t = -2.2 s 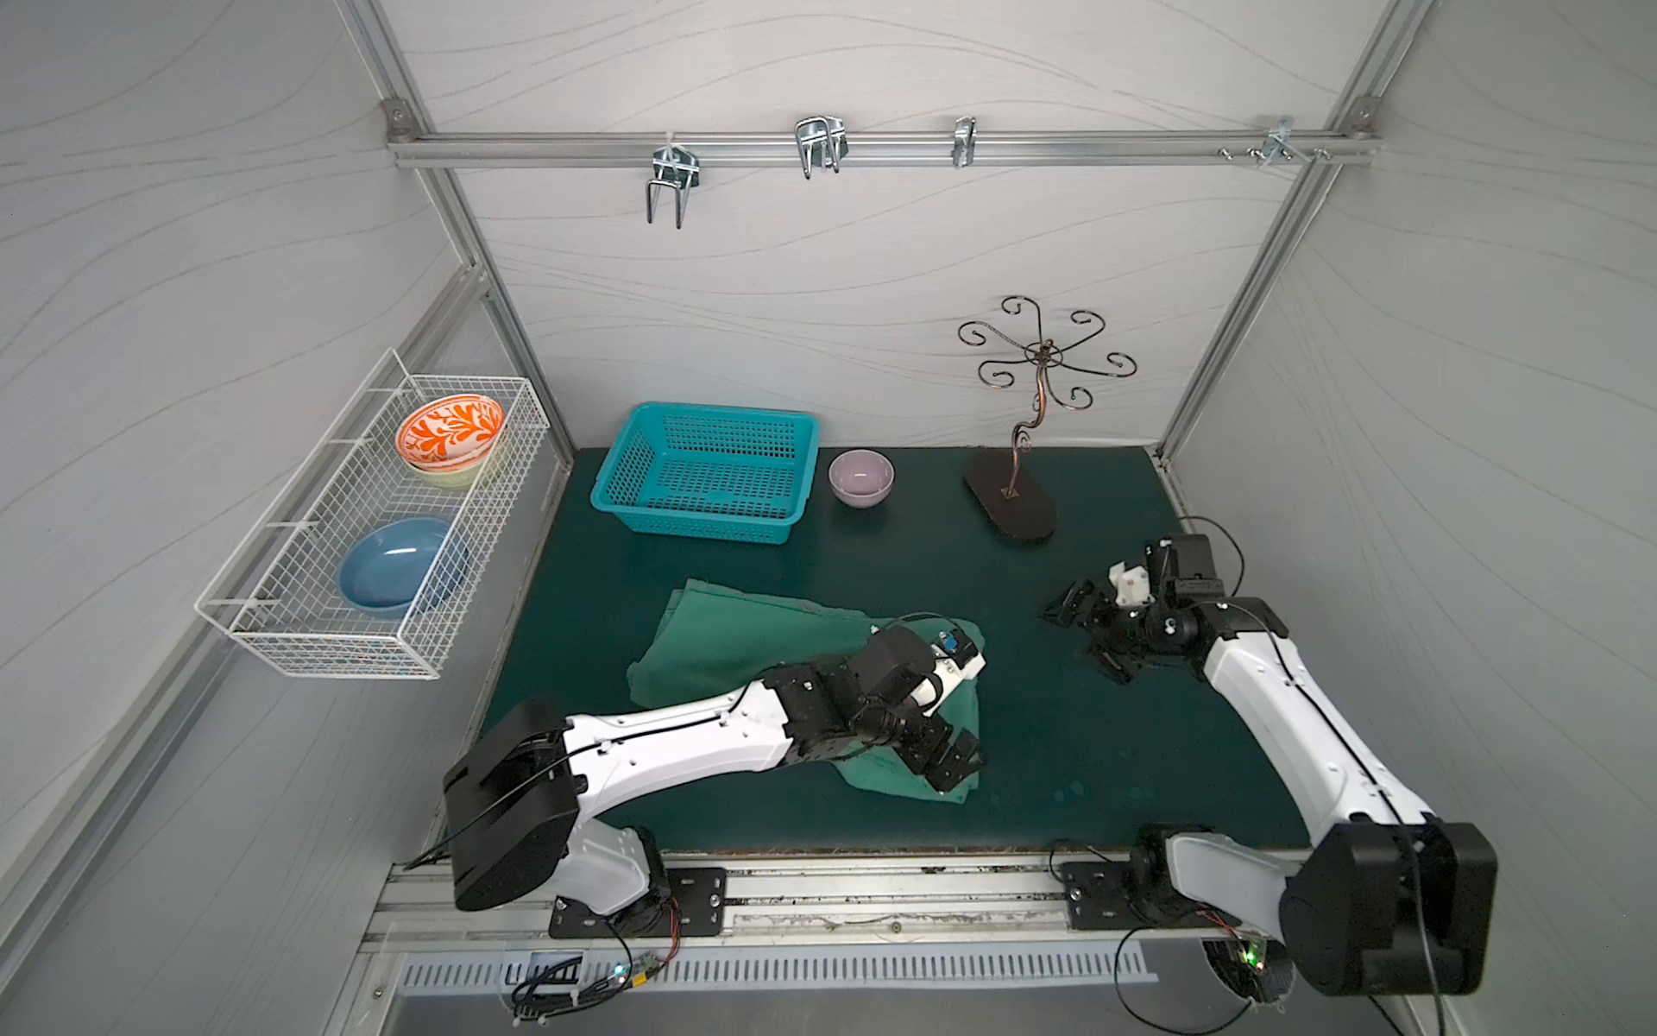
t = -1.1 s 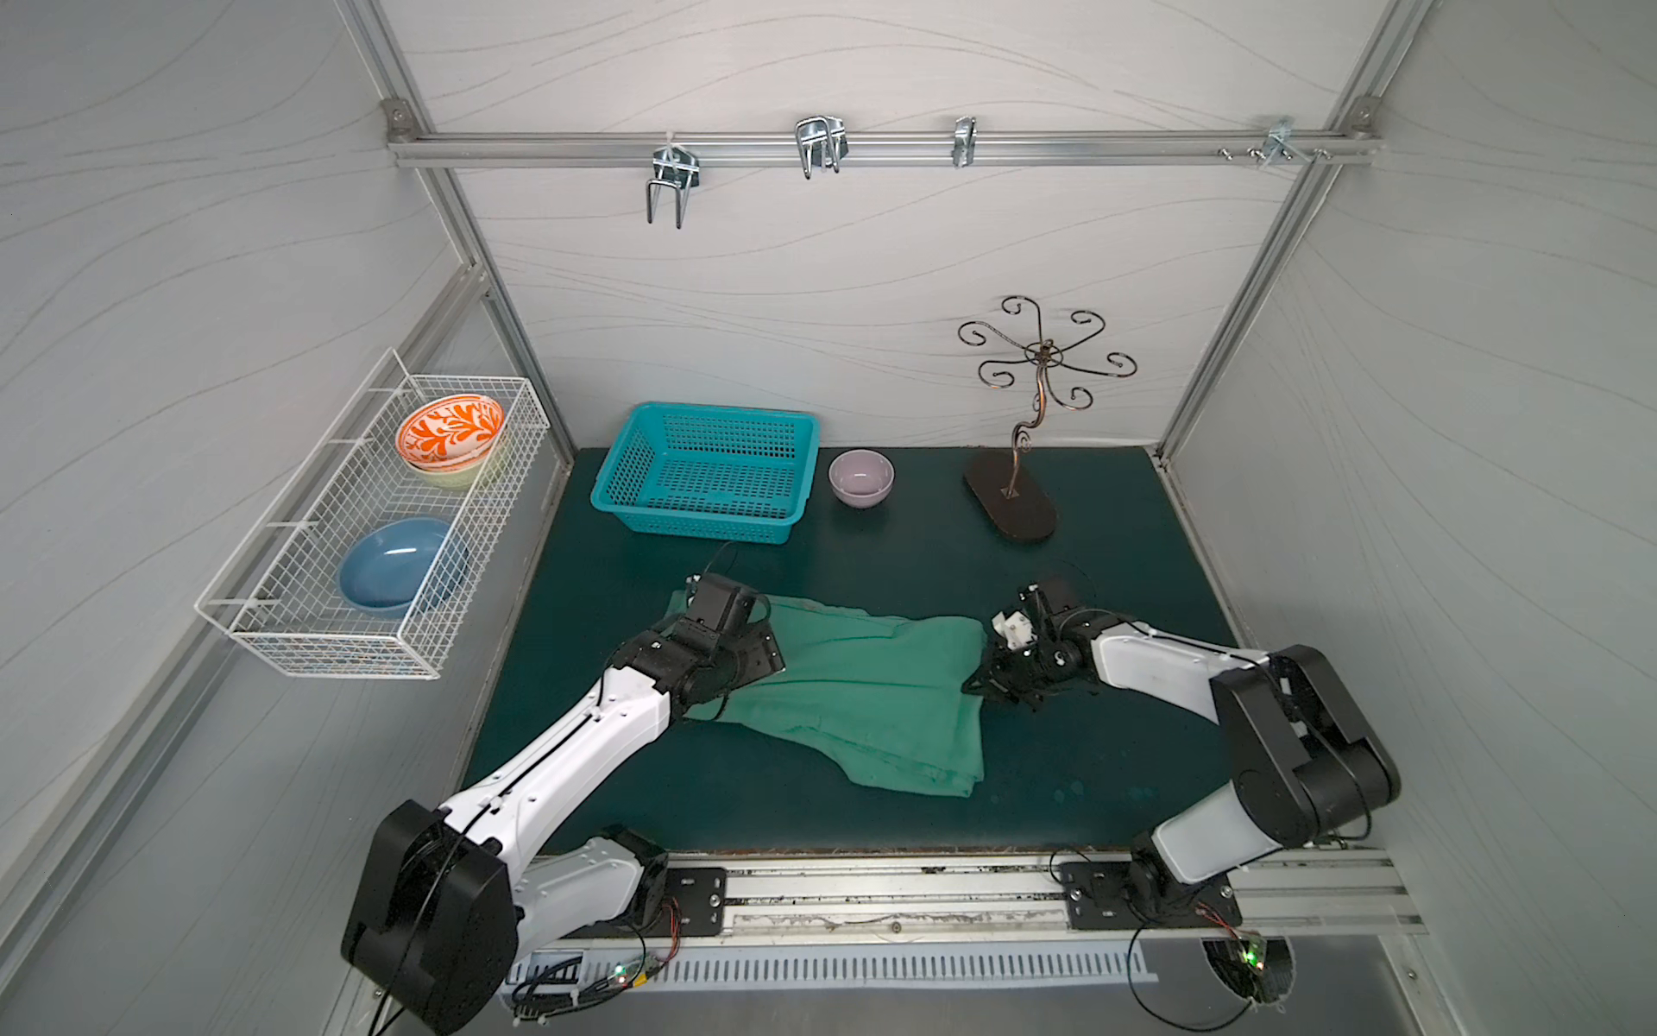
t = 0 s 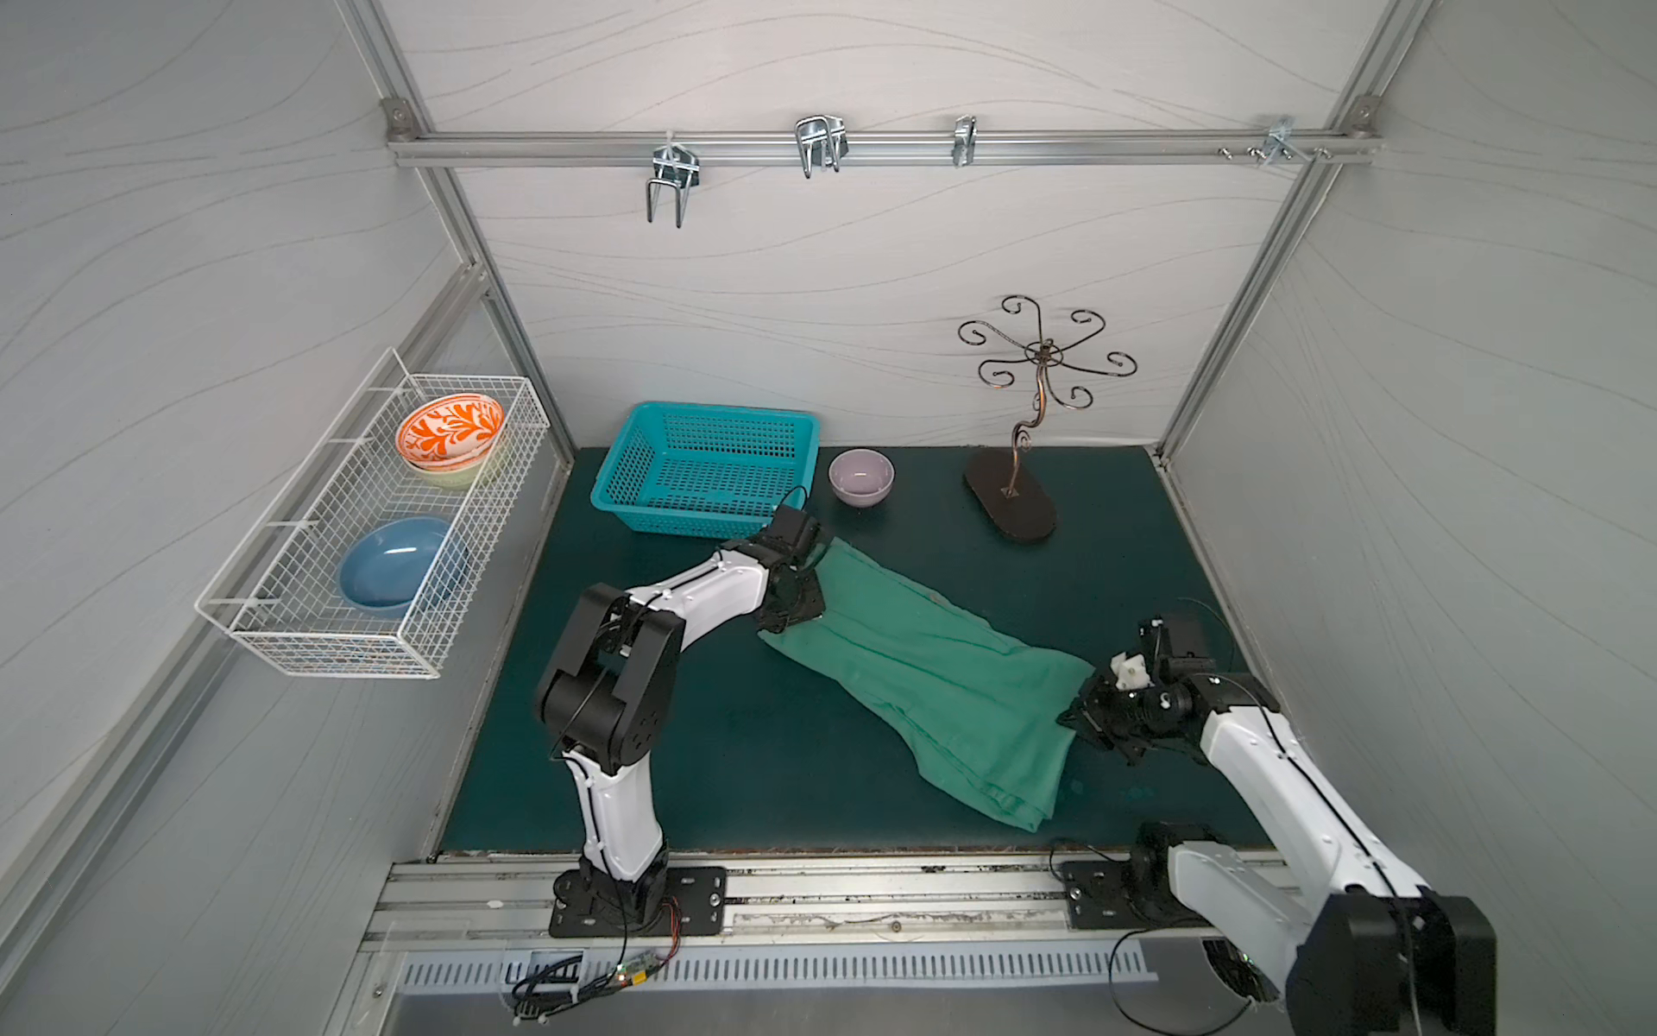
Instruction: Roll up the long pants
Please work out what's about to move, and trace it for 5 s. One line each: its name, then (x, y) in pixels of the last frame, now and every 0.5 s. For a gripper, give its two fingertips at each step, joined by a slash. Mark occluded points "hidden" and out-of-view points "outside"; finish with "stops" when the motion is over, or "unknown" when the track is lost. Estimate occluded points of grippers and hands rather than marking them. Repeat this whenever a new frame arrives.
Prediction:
green long pants: (937, 679) (934, 676) (931, 673) (930, 672) (932, 671) (928, 667) (907, 668) (884, 673) (869, 673) (857, 671) (845, 669)
robot's left gripper: (790, 617)/(810, 611) (794, 591)/(845, 588) (879, 689)/(921, 731) (981, 774)/(1012, 850) (994, 771)/(1015, 823) (999, 782)/(1000, 786) (937, 780)/(939, 783) (874, 766)/(875, 769) (836, 761)/(837, 764) (791, 760)/(792, 763) (770, 745)/(772, 750)
robot's right gripper: (1061, 720)/(1062, 722) (1059, 740)/(1061, 742) (1034, 729)/(1036, 731) (1048, 736)/(1051, 738) (1052, 740)/(1054, 742) (1050, 732)/(1066, 746) (1017, 689)/(1056, 708) (991, 652)/(1018, 616) (966, 830)/(952, 764) (900, 825)/(898, 751) (837, 810)/(849, 751)

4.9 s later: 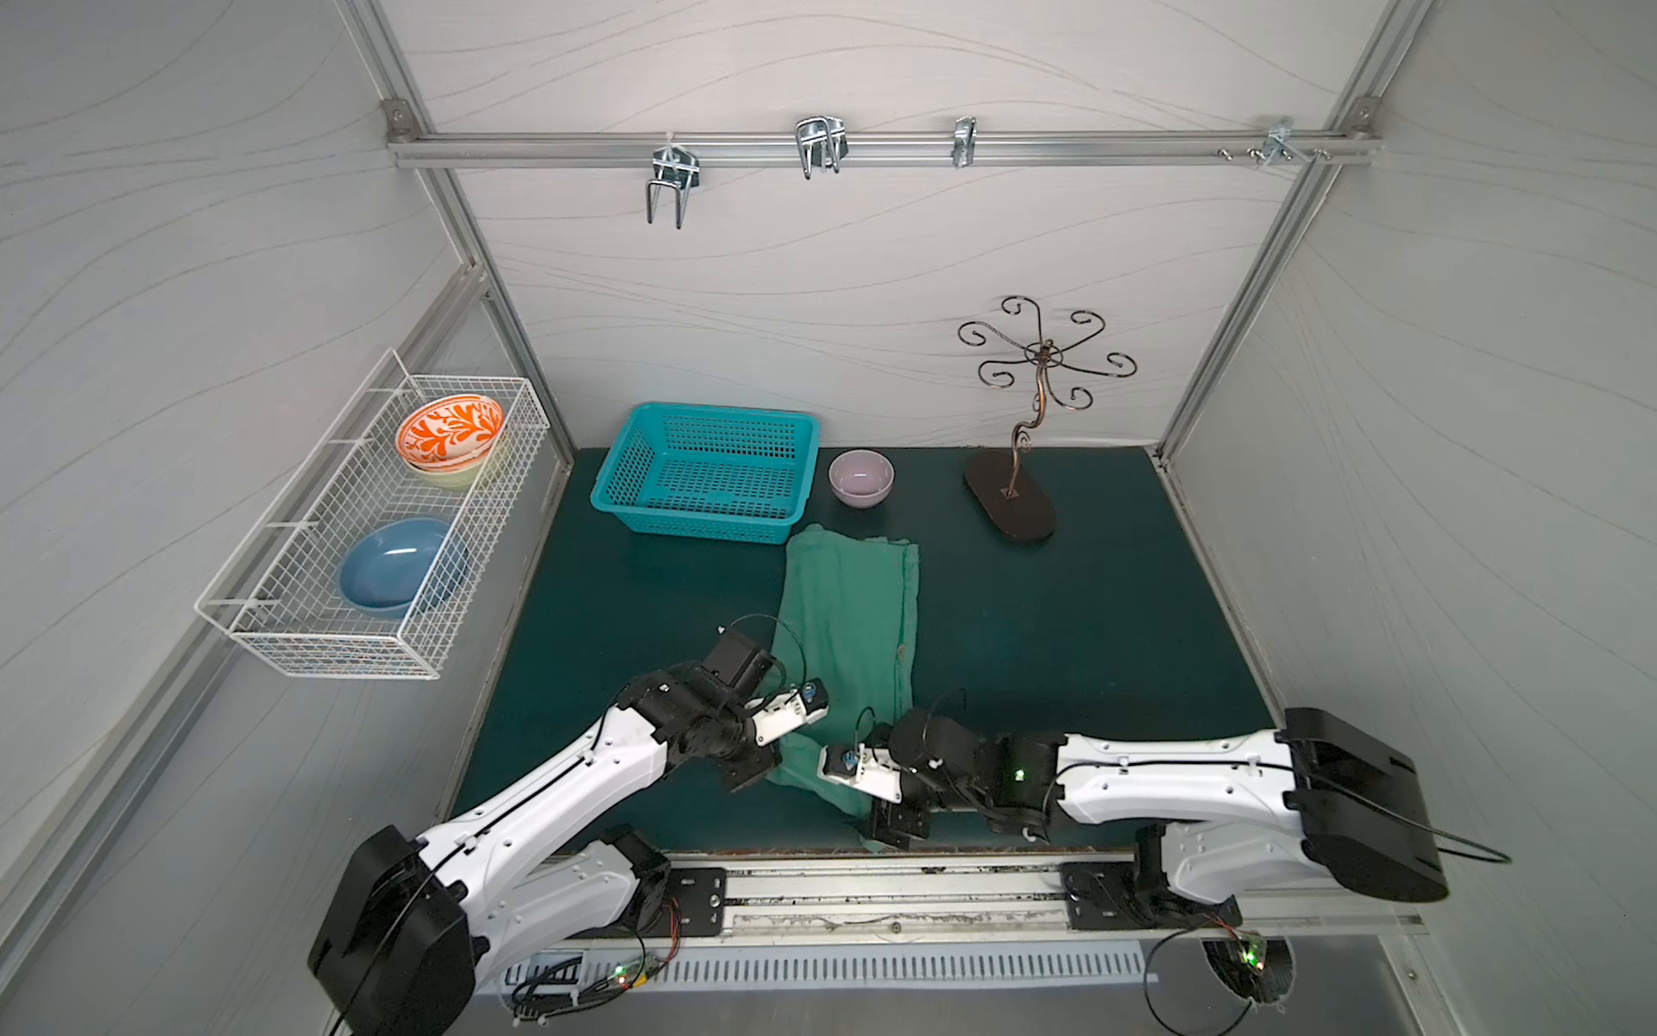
robot's left gripper: (773, 748)/(774, 752) (746, 715)/(764, 748) (667, 619)/(740, 632) (672, 755)/(708, 719) (737, 792)/(763, 747) (757, 786)/(773, 758) (754, 785)/(766, 764) (742, 792)/(753, 773) (740, 792)/(750, 773) (733, 783)/(737, 777) (731, 779)/(733, 773)
robot's right gripper: (848, 819)/(857, 752) (828, 778)/(828, 777) (810, 789)/(811, 787) (806, 784)/(807, 783) (810, 792)/(811, 791) (816, 790)/(821, 786) (844, 816)/(873, 772) (827, 836)/(854, 789) (807, 847)/(835, 793) (867, 817)/(875, 803) (845, 841)/(864, 805)

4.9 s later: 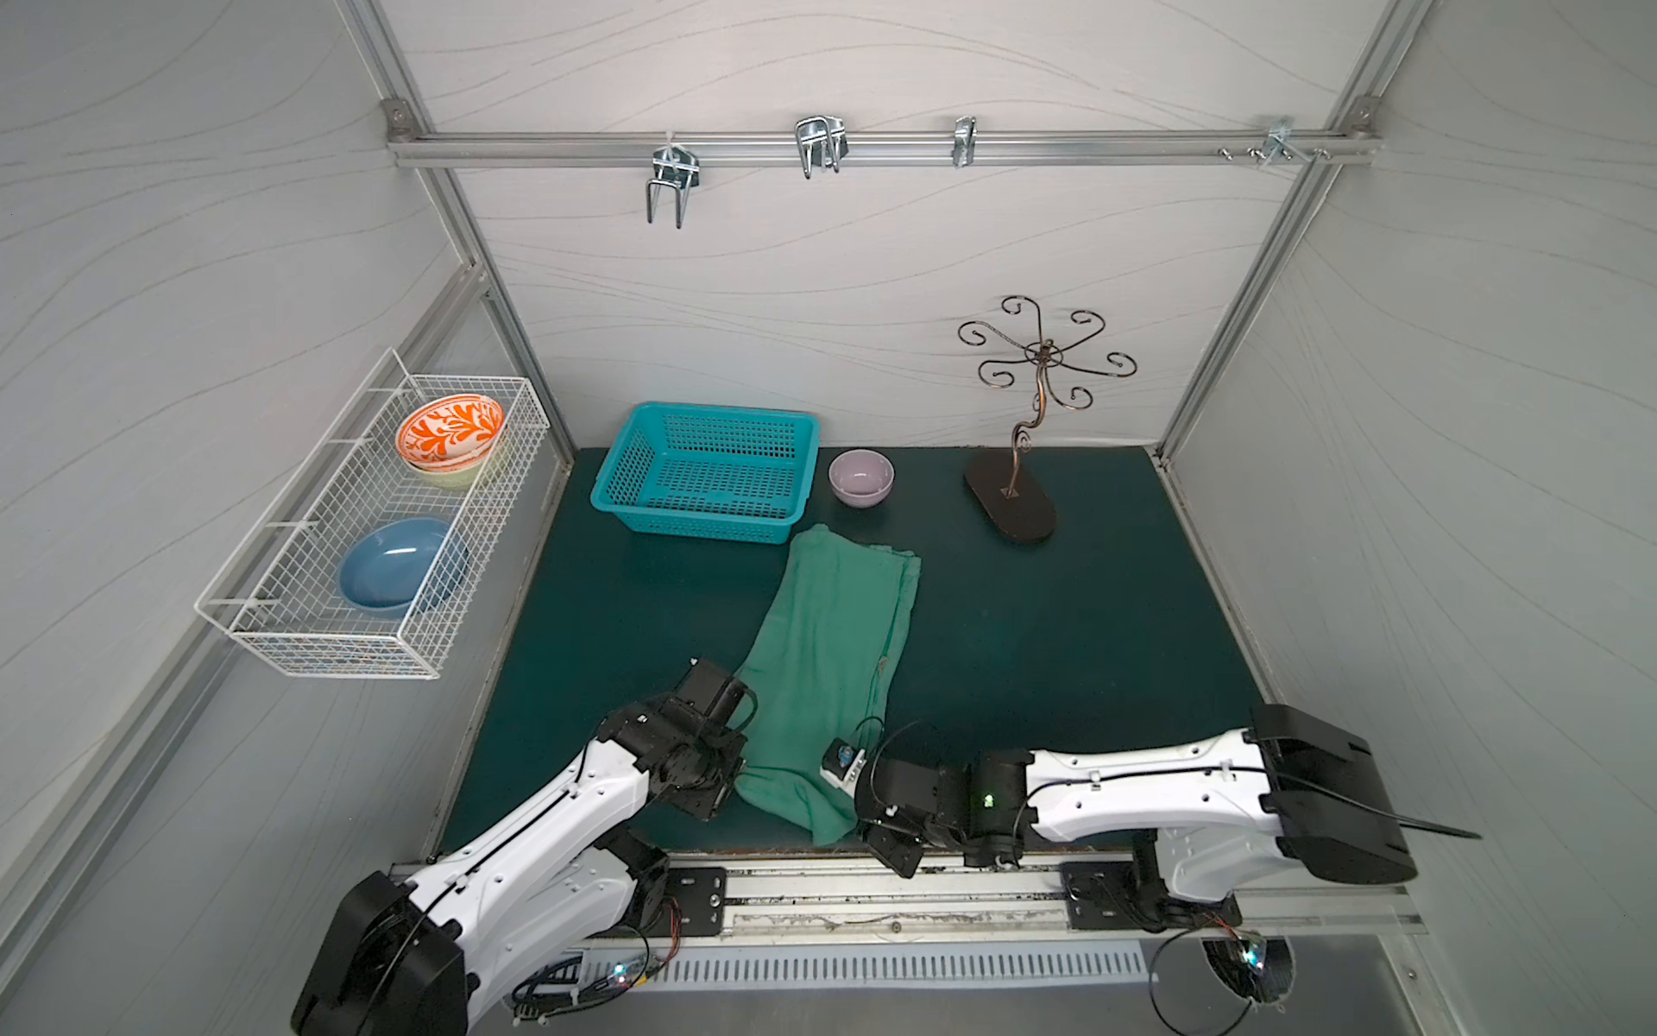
robot's left gripper: (730, 780)/(733, 774) (733, 774)/(736, 769) (736, 759)/(739, 753) (741, 740)/(743, 735) (744, 731)/(746, 725) (731, 730)/(733, 725) (728, 731)/(731, 726) (719, 748)/(722, 742) (719, 756)/(721, 751) (717, 756)/(721, 751) (688, 737)/(718, 693)
robot's right gripper: (859, 833)/(875, 805) (816, 824)/(832, 800) (848, 773)/(850, 770) (852, 790)/(887, 753) (823, 787)/(861, 754) (914, 791)/(940, 769) (821, 790)/(853, 747) (820, 788)/(822, 786) (821, 774)/(839, 756) (792, 811)/(805, 766) (801, 784)/(804, 777)

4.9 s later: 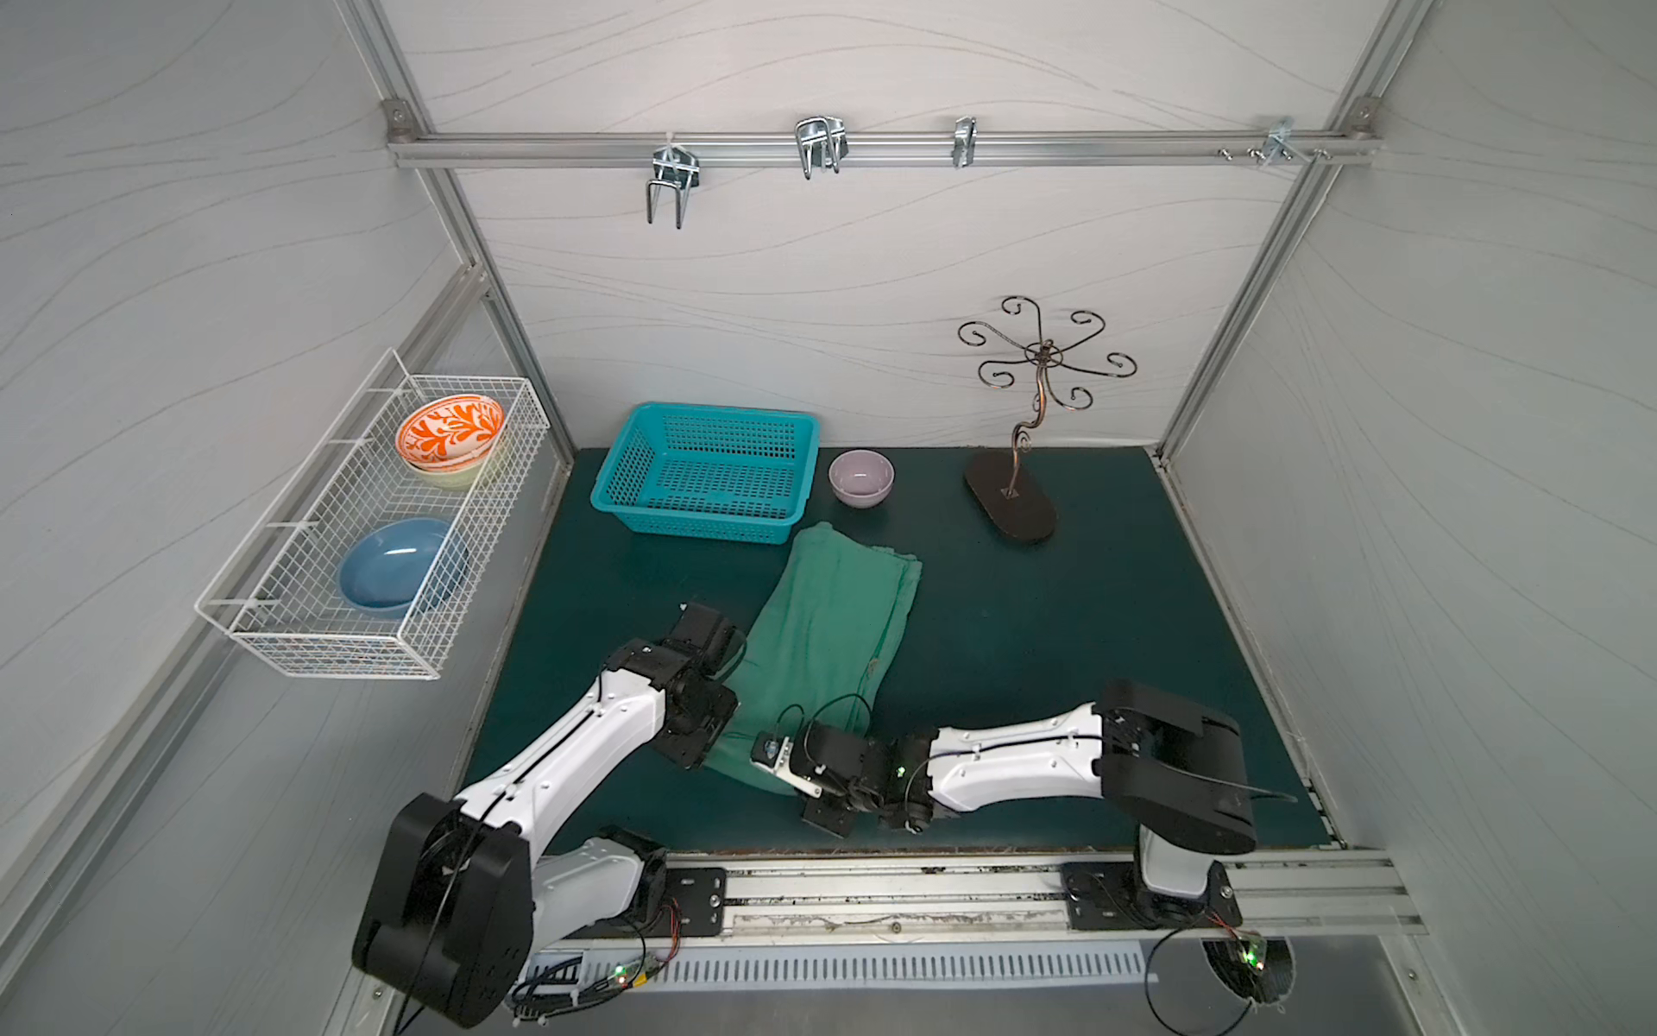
robot's left gripper: (699, 753)/(719, 722) (689, 752)/(730, 701) (722, 777)/(757, 729) (740, 764)/(767, 726) (740, 764)/(766, 726) (729, 766)/(762, 719) (730, 768)/(769, 711) (762, 749)/(775, 729) (761, 748)/(775, 729) (748, 746)/(773, 710) (745, 750)/(781, 701)
robot's right gripper: (801, 785)/(803, 779) (812, 774)/(816, 770) (825, 767)/(829, 766) (838, 752)/(859, 739) (832, 785)/(844, 736) (842, 770)/(844, 763) (848, 779)/(851, 774) (856, 771)/(872, 756) (839, 775)/(856, 718) (850, 770)/(854, 758) (858, 767)/(863, 760)

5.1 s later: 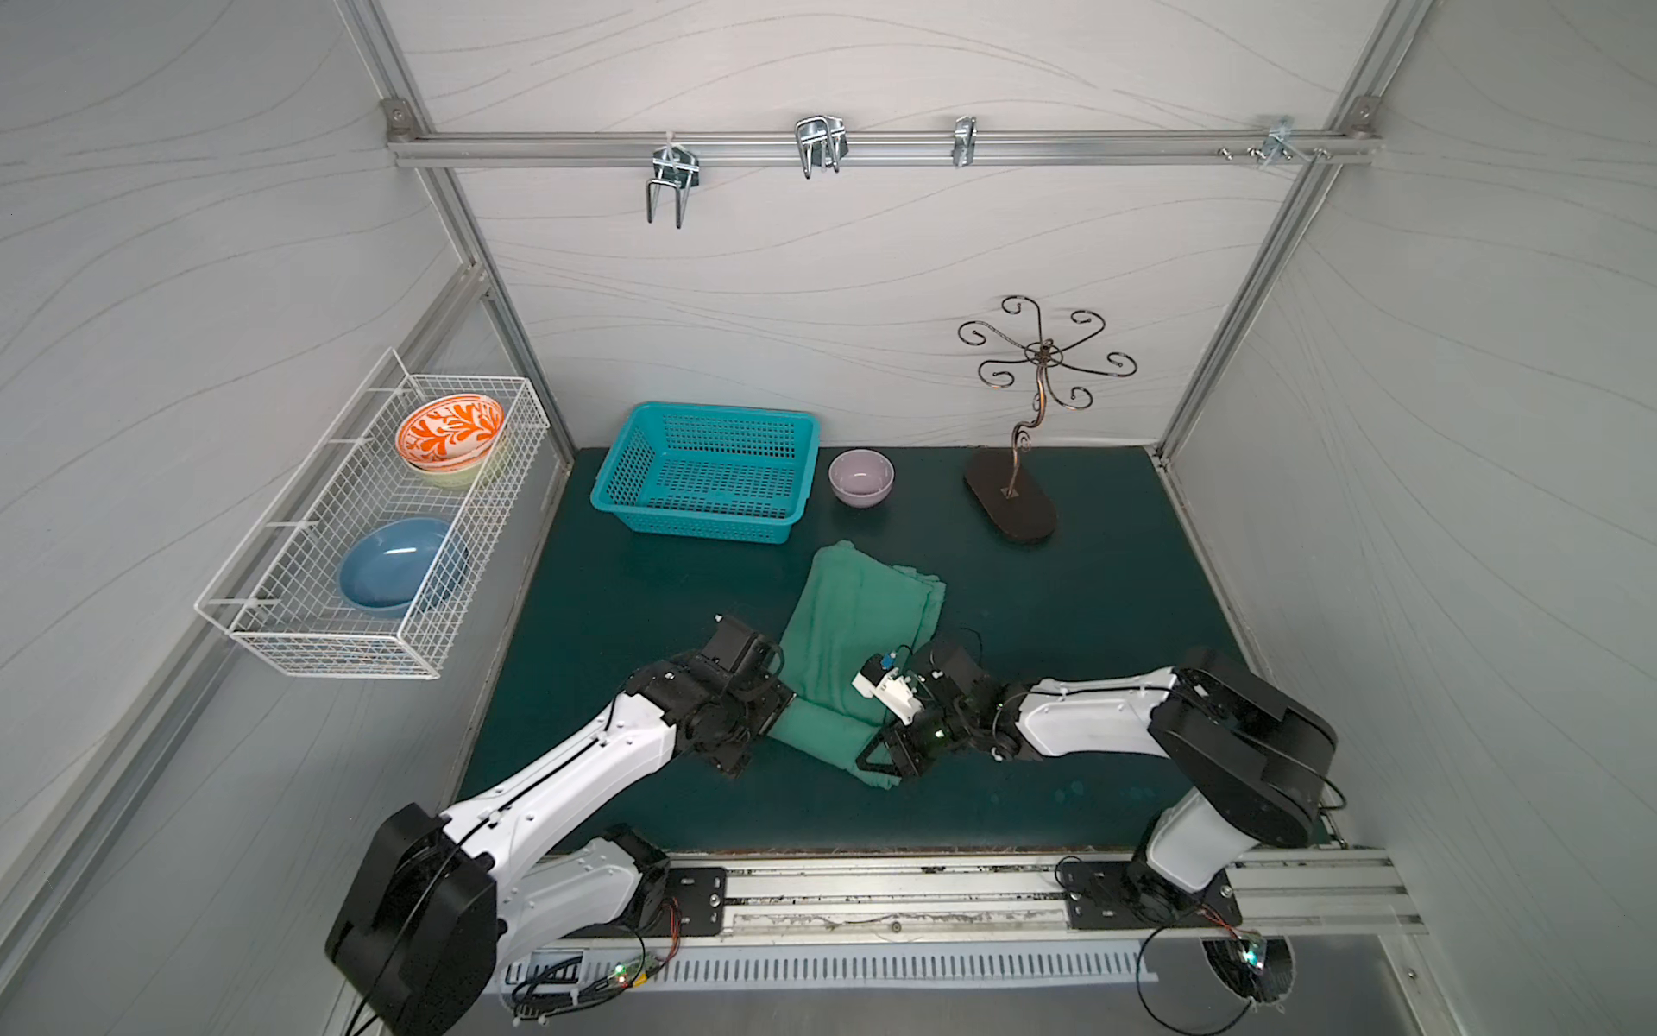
green long pants: (849, 666) (854, 668) (854, 668) (854, 671) (854, 679) (859, 680) (864, 679) (864, 678) (850, 686) (826, 704) (840, 701)
robot's left gripper: (750, 751)/(786, 703) (763, 747)/(790, 714) (766, 745)/(792, 713) (759, 736)/(791, 695) (737, 747)/(772, 695) (752, 755)/(777, 717) (770, 739)/(786, 716) (766, 744)/(789, 713) (725, 735)/(761, 682) (704, 776)/(743, 713) (745, 779)/(779, 725)
robot's right gripper: (859, 766)/(865, 761) (870, 750)/(894, 733) (849, 768)/(871, 716) (861, 760)/(867, 746) (847, 765)/(852, 757) (854, 777)/(859, 772) (858, 761)/(883, 709) (853, 788)/(867, 748) (851, 775)/(857, 761) (834, 798)/(838, 785) (848, 785)/(852, 777)

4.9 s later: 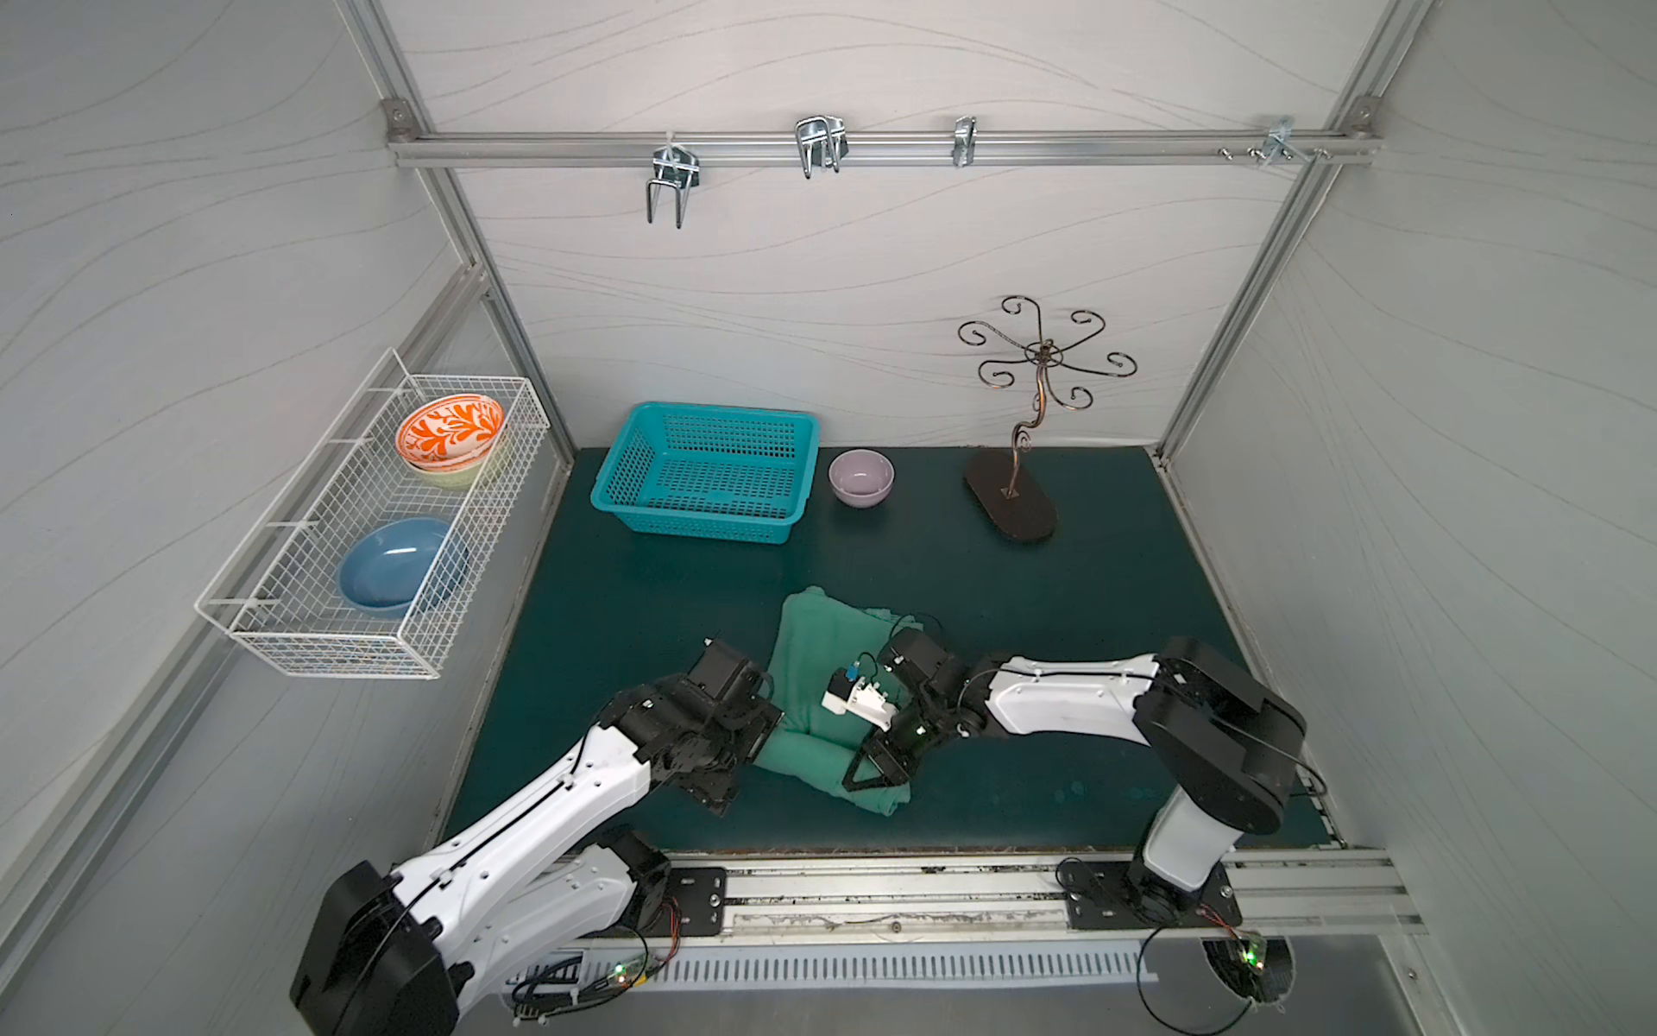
robot's left gripper: (737, 784)/(774, 725) (765, 751)/(773, 739) (763, 753)/(771, 741) (735, 768)/(769, 718) (741, 760)/(781, 707) (764, 764)/(799, 715) (767, 762)/(800, 713) (765, 762)/(799, 711) (748, 759)/(786, 701) (763, 764)/(799, 714) (791, 751)/(813, 720)
robot's right gripper: (848, 785)/(853, 777) (847, 778)/(860, 760) (839, 805)/(848, 749) (848, 784)/(852, 772) (846, 774)/(851, 767) (845, 775)/(856, 763) (853, 768)/(877, 709) (851, 773)/(864, 730) (847, 754)/(854, 740) (851, 777)/(857, 769) (883, 761)/(908, 734)

